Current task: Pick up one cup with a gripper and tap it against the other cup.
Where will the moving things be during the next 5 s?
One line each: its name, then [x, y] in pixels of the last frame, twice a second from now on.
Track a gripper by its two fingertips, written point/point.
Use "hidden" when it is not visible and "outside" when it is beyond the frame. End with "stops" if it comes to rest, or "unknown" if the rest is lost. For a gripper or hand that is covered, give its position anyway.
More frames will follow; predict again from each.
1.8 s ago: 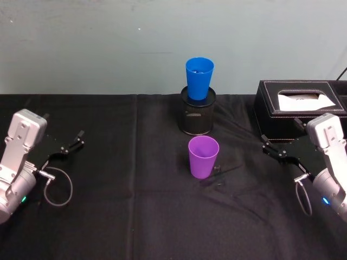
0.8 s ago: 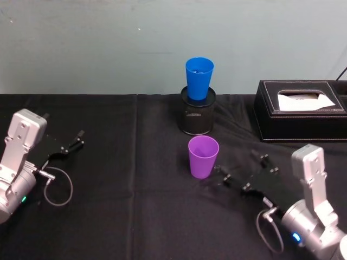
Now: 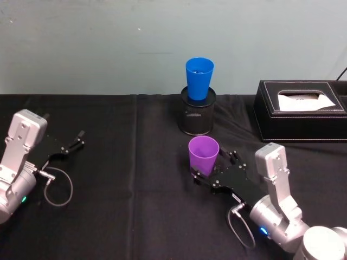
purple cup: [203, 157] [204, 156] [206, 151] [213, 130] [214, 118] stops
robot's right gripper: [193, 167]/[220, 150] [186, 159]/[214, 144] [189, 151]/[210, 140] [199, 126]/[220, 116] [199, 113]/[221, 104] stops

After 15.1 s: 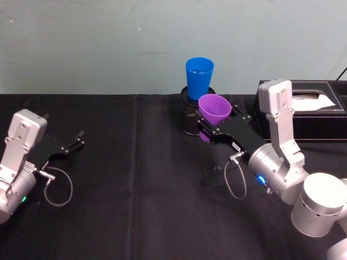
purple cup: [214, 117] [214, 117] [213, 113] [210, 105] [207, 98] stops
robot's right gripper: [198, 114]/[220, 104] [198, 114]/[220, 104] [198, 111]/[221, 102] [195, 101]/[217, 93] [192, 93]/[213, 86] [191, 90]/[211, 83] stops

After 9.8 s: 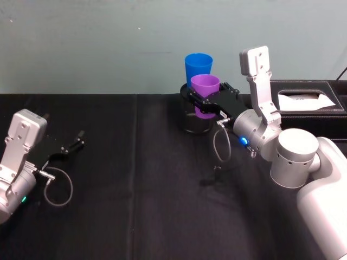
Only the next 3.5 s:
purple cup: [205, 96] [205, 96] [205, 100] [205, 117] [205, 136] [205, 155] [205, 159] [205, 159]
robot's right gripper: [191, 90]/[212, 83] [191, 90]/[212, 83] [191, 91]/[212, 83] [197, 126]/[219, 116] [190, 150]/[212, 140] [195, 138]/[226, 125] [241, 123]/[276, 116] [242, 124]/[277, 117]

